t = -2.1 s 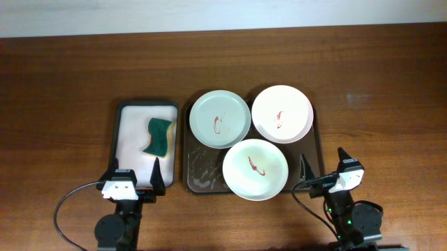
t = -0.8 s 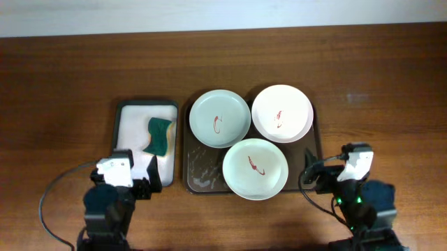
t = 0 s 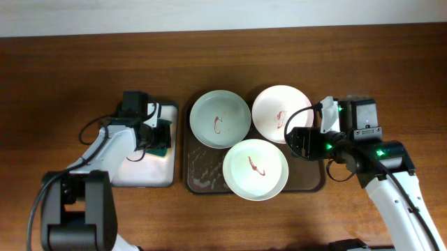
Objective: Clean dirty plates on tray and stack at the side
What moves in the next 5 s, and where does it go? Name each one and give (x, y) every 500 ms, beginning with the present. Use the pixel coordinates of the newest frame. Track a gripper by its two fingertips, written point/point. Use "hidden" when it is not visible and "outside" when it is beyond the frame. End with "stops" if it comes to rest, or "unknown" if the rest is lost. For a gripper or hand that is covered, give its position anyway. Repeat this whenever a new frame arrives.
green and yellow sponge: (159, 137) (160, 145) (160, 148) (162, 148) (170, 142) (203, 133) (249, 156) (246, 156) (237, 154) (198, 146) (162, 150)
cream plate: (255, 169) (255, 169) (249, 167) (245, 165) (245, 165) (245, 163) (245, 156) (244, 157) (243, 159) (244, 157) (243, 143)
pale blue plate: (220, 119) (220, 119) (218, 115) (217, 111) (217, 111) (216, 109) (214, 104) stops
robot's left gripper: (148, 137)/(168, 136) (157, 143)/(157, 143) (156, 148)/(159, 148) (155, 135)/(155, 135) (172, 147)/(172, 147) (212, 132)/(212, 132) (252, 155)/(252, 155) (232, 146)/(232, 146) (240, 151)/(240, 151) (185, 137)/(185, 137) (159, 149)/(159, 149)
robot's right gripper: (287, 138)/(319, 138) (284, 148)/(306, 148) (276, 164)/(279, 163) (275, 164)/(275, 164) (275, 164)/(275, 164) (274, 164)/(276, 164) (274, 163)/(274, 163) (273, 163)/(273, 163) (274, 165)/(274, 165) (275, 163)/(276, 163) (279, 141)/(279, 141)

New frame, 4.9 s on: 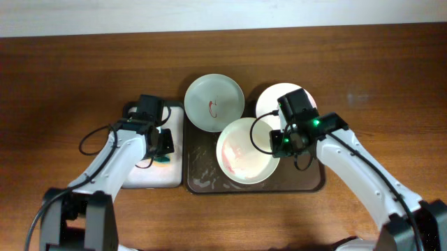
green and yellow sponge: (162, 149) (163, 151) (163, 151) (163, 151) (163, 151) (163, 151) (184, 149) (211, 147) (226, 147) (225, 149) (219, 150)
cream plate: (248, 151) (229, 123) (286, 117) (342, 110) (357, 128) (360, 132) stops
pale blue plate: (214, 103) (214, 103) (214, 103) (214, 103) (214, 103) (216, 109) (220, 124) (225, 140) (226, 150) (219, 148) (217, 147)
robot's left gripper: (158, 147)/(158, 147) (160, 148)/(160, 148) (160, 148)/(160, 148) (160, 148)/(160, 148) (160, 148)/(160, 148) (160, 148)/(160, 148) (158, 140)/(158, 140) (169, 134)/(169, 134) (234, 150)/(234, 150) (221, 150)/(221, 150) (221, 151)/(221, 151)
robot's right gripper: (280, 147)/(280, 147) (258, 120)/(258, 120) (260, 113)/(260, 113) (368, 121)/(368, 121) (325, 89)/(337, 92) (237, 97)/(242, 94) (258, 145)/(258, 145) (257, 146)/(257, 146) (255, 147)/(255, 147) (248, 146)/(255, 148) (245, 148)/(255, 148)

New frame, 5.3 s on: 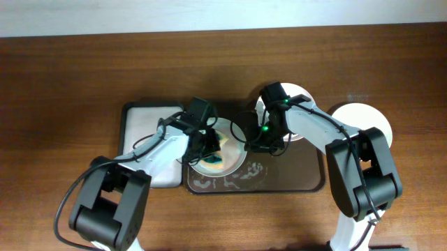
green and yellow sponge: (215, 151) (195, 150) (175, 150) (163, 149) stops
pale blue plate: (217, 147) (229, 139) (240, 131) (245, 123) (242, 117) stops
robot's left gripper: (210, 152)/(210, 152) (186, 127)/(186, 127) (160, 151)/(160, 151) (146, 144)/(165, 138) (155, 142)/(155, 142) (145, 153)/(167, 148) (143, 152)/(168, 146) (152, 150)/(169, 146) (154, 147)/(165, 144) (152, 151)/(166, 148) (152, 147)/(168, 144)
robot's right gripper: (246, 150)/(255, 151) (247, 150)/(256, 151) (247, 150)/(248, 150) (276, 116)/(276, 116) (274, 111)/(274, 111) stops

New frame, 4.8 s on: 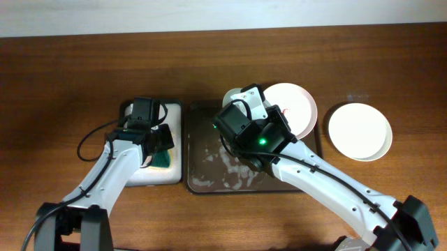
green and yellow sponge: (161, 151) (163, 151) (163, 151) (163, 151) (163, 151) (163, 151) (163, 147) (164, 136) (167, 130) (174, 129) (180, 128)
pale blue plate: (242, 117) (252, 116) (326, 105) (355, 122) (360, 131) stops
pale pink plate: (286, 112) (286, 112) (286, 112) (286, 112) (286, 112) (284, 111) (274, 116) (252, 134) (242, 143) stops
robot's left gripper: (150, 140)/(166, 136) (160, 148)/(160, 148) (161, 148)/(161, 148) (161, 148)/(161, 148) (161, 148)/(161, 148) (161, 148)/(161, 148) (161, 148)/(161, 148) (161, 147)/(161, 147) (162, 125)/(162, 125) (149, 101)/(149, 101) (160, 125)/(160, 125)
robot's right gripper: (274, 111)/(274, 111) (274, 111)/(274, 111) (337, 109)/(337, 109) (386, 139)/(386, 139) (329, 101)/(341, 105) (311, 107)/(317, 108) (294, 125)/(294, 125) (270, 137)/(271, 137) stops

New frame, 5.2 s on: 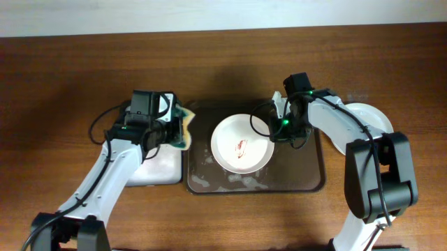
green and yellow sponge: (183, 128) (206, 134) (229, 141) (235, 130) (235, 136) (222, 134) (183, 141) (166, 144) (164, 144) stops
pale pink plate: (242, 143) (242, 145) (242, 147) (242, 147) (242, 147) (242, 147) (248, 141) (253, 130) (256, 117) (259, 103) (318, 117)
robot's left gripper: (179, 127)/(179, 127) (243, 137)/(243, 137) (237, 144)/(237, 144) (231, 130)/(231, 130) (247, 143)/(247, 143) (220, 133)/(220, 133) (162, 138)/(162, 138) (160, 142)/(160, 142) (151, 144)/(170, 142) stops
robot's right gripper: (271, 139)/(271, 139) (271, 144)/(271, 144) (269, 146)/(270, 146) (269, 146)/(270, 146) (269, 146)/(270, 146) (268, 147)/(272, 147) (271, 148)/(271, 148) (305, 118)/(305, 118) (280, 107)/(280, 107) (287, 103)/(287, 103) (380, 125)/(380, 125)

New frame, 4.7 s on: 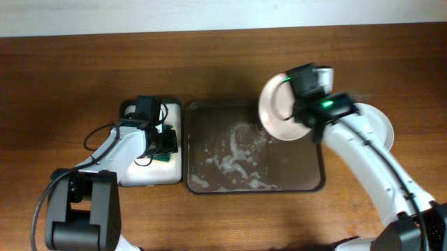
pale pink plate: (288, 107) (338, 123) (361, 131) stops
robot's left gripper: (149, 147)/(172, 144) (148, 147)/(172, 144) (140, 140)/(172, 134) (133, 181)/(168, 174) (111, 179)/(151, 175) (111, 179)/(151, 175) (111, 179)/(151, 175) (111, 179)/(151, 175) (111, 179)/(151, 175) (109, 177)/(148, 171) (112, 154)/(152, 155)
robot's right gripper: (316, 106)/(316, 106) (393, 135)/(397, 139) (290, 128)/(319, 132) (291, 160)/(324, 160) (324, 179)/(366, 167) (323, 178)/(366, 168) (319, 150)/(359, 144) (310, 153)/(346, 149) stops

